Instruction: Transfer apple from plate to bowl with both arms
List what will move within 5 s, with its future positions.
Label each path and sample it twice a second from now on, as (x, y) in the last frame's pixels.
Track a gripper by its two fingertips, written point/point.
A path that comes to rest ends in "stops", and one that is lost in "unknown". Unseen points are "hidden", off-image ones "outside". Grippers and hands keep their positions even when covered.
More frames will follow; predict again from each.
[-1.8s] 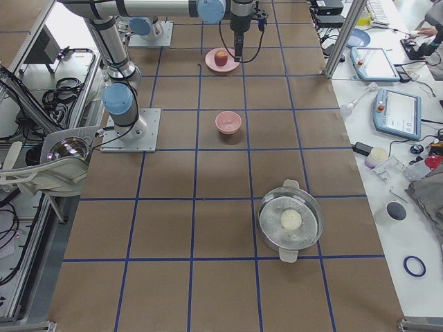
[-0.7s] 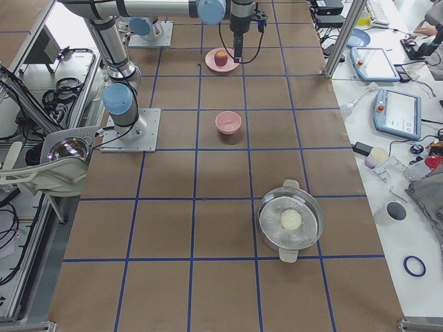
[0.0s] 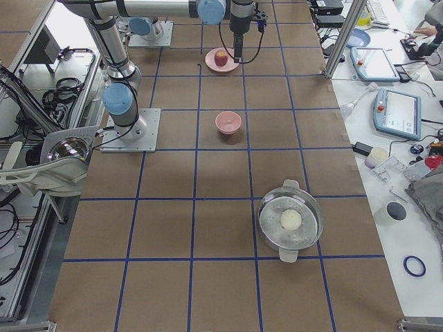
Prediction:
pink bowl: (228, 122) (228, 122) (228, 122) (228, 122) (228, 122) (228, 122) (228, 122) (229, 119) (230, 115) (230, 111) (229, 87)
robot's left gripper: outside outside outside outside outside/(239, 5) (233, 27)/(236, 37) (228, 42)/(231, 53) (223, 50)/(227, 61) (222, 54)/(225, 64) (222, 55)/(224, 64) (233, 46)/(235, 55)
robot's right gripper: (236, 49)/(236, 62) (236, 49)/(236, 62) (237, 51)/(237, 64) (237, 52)/(237, 65) (240, 74)/(242, 89) (241, 107)/(243, 123) (230, 121)/(231, 137) (227, 126)/(228, 140) (229, 133)/(229, 135) (231, 121)/(231, 122) (227, 99)/(226, 100)

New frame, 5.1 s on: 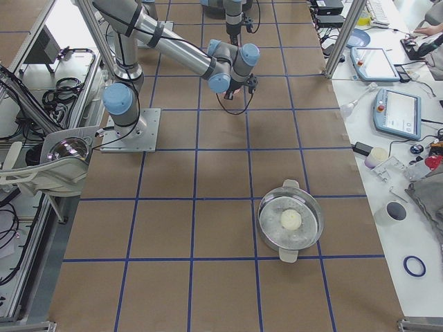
robot's left gripper: (234, 45)/(236, 54) (239, 42)/(243, 50) (239, 42)/(243, 50) (238, 43)/(242, 51) (235, 46)/(240, 54) (228, 57)/(235, 65) (224, 71)/(231, 79) (223, 76)/(229, 85) (222, 77)/(228, 86) (222, 75)/(229, 85) (226, 57)/(232, 67)
robot's right gripper: (226, 97)/(225, 98) (219, 89)/(219, 90) (221, 94)/(221, 94) (222, 92)/(221, 96) (234, 82)/(230, 96) (246, 91)/(243, 106) (250, 94)/(248, 110) (251, 91)/(248, 107) (251, 91)/(249, 106) (252, 90)/(250, 105) (253, 82)/(251, 98)

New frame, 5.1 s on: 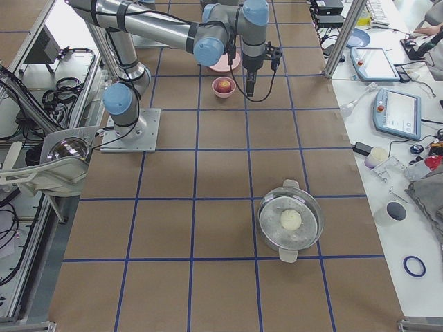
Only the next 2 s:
robot's left gripper: (226, 53)/(232, 63) (221, 13)/(223, 22) outside outside outside
robot's right gripper: (252, 80)/(250, 95) (245, 56)/(244, 71) (240, 46)/(238, 61) stops

